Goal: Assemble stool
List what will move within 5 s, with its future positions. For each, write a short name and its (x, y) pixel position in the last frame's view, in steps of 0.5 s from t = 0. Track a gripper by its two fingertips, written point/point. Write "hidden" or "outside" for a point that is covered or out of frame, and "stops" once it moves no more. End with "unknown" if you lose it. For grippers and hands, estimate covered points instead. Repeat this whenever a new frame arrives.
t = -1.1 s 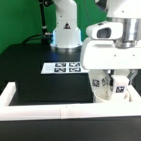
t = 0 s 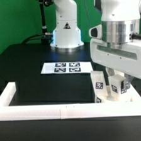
white stool leg: (119, 88) (119, 88) (120, 86) (118, 85) (118, 85) (118, 85) (119, 85) (119, 85) (119, 85) (120, 85) (123, 85)
white stool leg: (115, 78) (117, 78) (117, 77) (110, 78) stops
round white stool seat: (113, 99) (112, 99) (111, 98) (110, 99) (110, 99) (110, 99) (110, 99) (110, 99) (110, 99) (110, 99) (111, 99)
gripper: (115, 83)/(124, 87) (117, 83)/(119, 87) (129, 82)/(125, 85) (129, 79)/(125, 85) (121, 71)/(132, 75) (117, 70)/(140, 72) (114, 72)/(140, 72) (106, 75)/(131, 72) (111, 80)/(135, 78) (113, 85)/(136, 84) (117, 85)/(130, 85)

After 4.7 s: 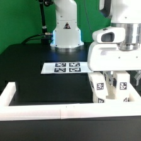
white stool leg: (98, 85) (100, 86) (99, 85) (99, 86) (98, 85) (98, 84) (98, 82) (97, 81) stops
white stool leg: (110, 78) (110, 78) (110, 78) (111, 78) (110, 77) (110, 77) (112, 76) (113, 76) stops
round white stool seat: (111, 99) (112, 99) (111, 99) (112, 99) (111, 98) (111, 97) (111, 96) (110, 95) stops
gripper: (114, 85)/(134, 85) (118, 85)/(130, 85) (118, 84)/(128, 87) (123, 84)/(127, 88) (123, 83)/(121, 87) (128, 84)/(122, 88) (126, 85)/(117, 88) (126, 85)/(117, 87) (135, 76)/(118, 80) (140, 64)/(122, 68) (140, 64)/(122, 68)

